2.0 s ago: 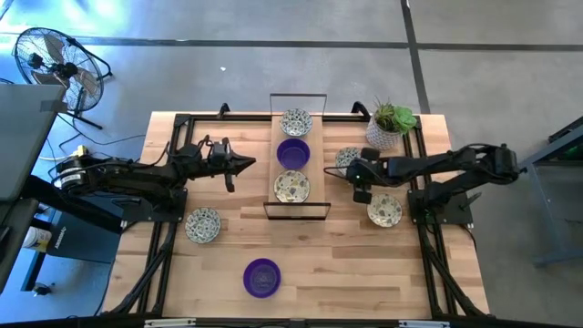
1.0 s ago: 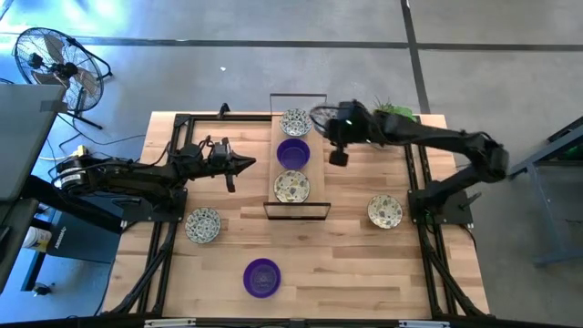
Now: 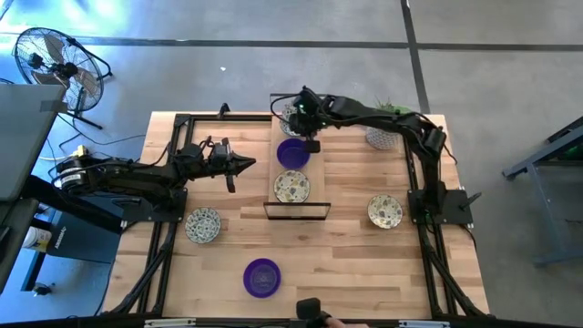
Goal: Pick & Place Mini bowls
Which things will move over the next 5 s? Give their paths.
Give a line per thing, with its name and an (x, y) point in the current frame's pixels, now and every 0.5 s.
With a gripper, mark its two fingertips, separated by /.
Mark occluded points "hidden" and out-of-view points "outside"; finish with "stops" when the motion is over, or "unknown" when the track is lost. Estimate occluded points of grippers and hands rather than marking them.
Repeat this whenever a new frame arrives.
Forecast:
robot's left gripper: (256, 160)/(256, 160) (256, 161)/(256, 161) (256, 161)/(256, 161) (256, 161)/(256, 161) (256, 161)/(256, 161) (256, 161)/(256, 161) (256, 163)/(256, 163) (256, 166)/(256, 166) (264, 169)/(264, 169) (263, 188)/(263, 188) (252, 202)/(252, 202)
robot's right gripper: (298, 130)/(298, 129) (296, 132)/(296, 130) (297, 132)/(296, 131) (294, 133)/(294, 126) (296, 134)/(296, 134) (295, 130)/(295, 129) (291, 131)/(291, 131) (324, 128)/(324, 128) (353, 141)/(353, 141) stops

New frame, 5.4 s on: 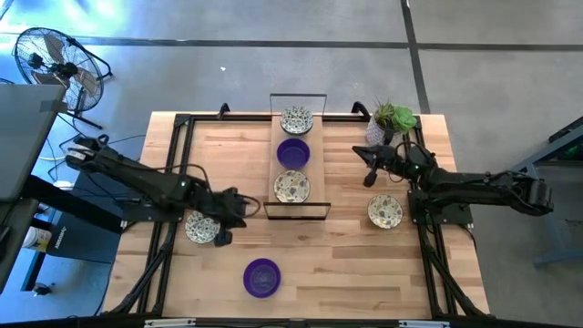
purple bowl: (261, 278) (261, 278) (261, 277) (260, 276) (253, 267) (235, 217) (238, 174) (241, 166) stops
robot's left gripper: (246, 226)/(246, 226) (243, 234)/(243, 234) (249, 249)/(250, 256) (253, 255)/(257, 264) (249, 256)/(249, 256) (221, 197)/(221, 197) (236, 157)/(236, 157) (231, 156)/(231, 156) (230, 152)/(233, 155) (236, 140)/(237, 142) (242, 169)/(243, 170)

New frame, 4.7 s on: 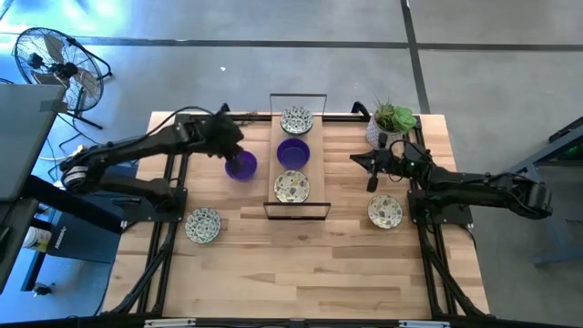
purple bowl: (240, 165) (240, 165) (240, 165) (240, 165) (239, 162) (250, 145) (259, 137) (269, 134) (284, 137) (293, 143) (293, 147)
robot's left gripper: (242, 148)/(243, 148) (241, 173)/(243, 178) (239, 173)/(242, 182) (239, 175)/(242, 183) (241, 176)/(241, 177) (257, 158)/(257, 158) (268, 150)/(268, 150) (273, 149)/(273, 149) (291, 153)/(291, 153) (296, 161)/(296, 161) (296, 161)/(297, 162)

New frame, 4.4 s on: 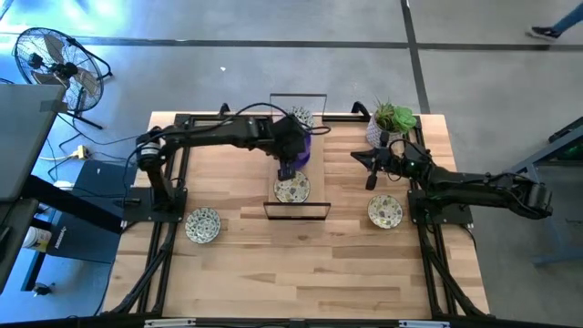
robot's left gripper: (298, 158)/(298, 158) (296, 162)/(296, 162) (296, 159)/(296, 166) (297, 153)/(297, 155) (292, 149)/(292, 149) (280, 160)/(280, 160) (272, 166)/(272, 166) (266, 170)/(266, 170) (265, 167)/(265, 167) stops
robot's right gripper: (351, 154)/(351, 154) (351, 154)/(351, 154) (351, 154)/(351, 154) (351, 154)/(351, 154) (351, 155)/(351, 155) (351, 154)/(351, 154) (350, 161)/(350, 161) (364, 180)/(364, 180) (376, 211)/(376, 210) (375, 230)/(380, 220) (371, 217)/(371, 217)

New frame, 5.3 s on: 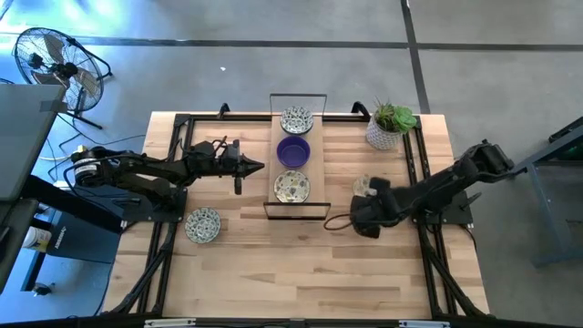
cream floral bowl: (369, 191) (350, 187) (348, 186) (348, 187) (347, 187) (346, 187) (344, 179) (322, 168) (304, 169) (295, 179) (294, 181)
robot's right gripper: (366, 207)/(367, 206) (353, 201)/(353, 201) (348, 206)/(347, 201) (353, 178)/(356, 171) (348, 176)/(350, 168) (345, 177)/(346, 174) (347, 174)/(347, 174) (331, 144)/(331, 144) (304, 159)/(304, 159) (299, 167)/(299, 167) (297, 169)/(297, 168)

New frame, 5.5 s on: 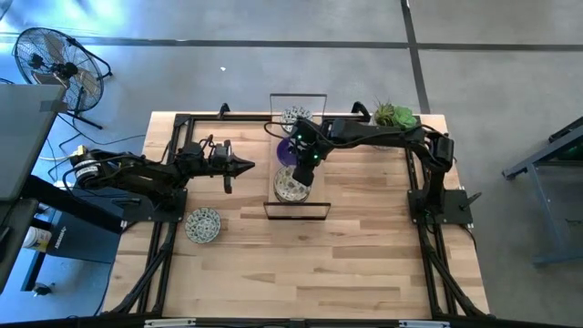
robot's left gripper: (255, 164)/(255, 164) (255, 164)/(255, 165) (255, 165)/(255, 165) (255, 165)/(255, 165) (255, 166)/(255, 166) (255, 166)/(255, 166) (255, 169)/(255, 169) (257, 166)/(257, 166) (239, 189)/(239, 189) (217, 209)/(218, 217) (218, 206)/(218, 216)
robot's right gripper: (296, 171)/(296, 170) (294, 174)/(294, 173) (295, 174)/(296, 169) (295, 171)/(296, 170) (290, 174)/(290, 174) (290, 177)/(290, 177) (309, 163)/(309, 163) (339, 166)/(339, 166) (345, 169)/(345, 169) stops

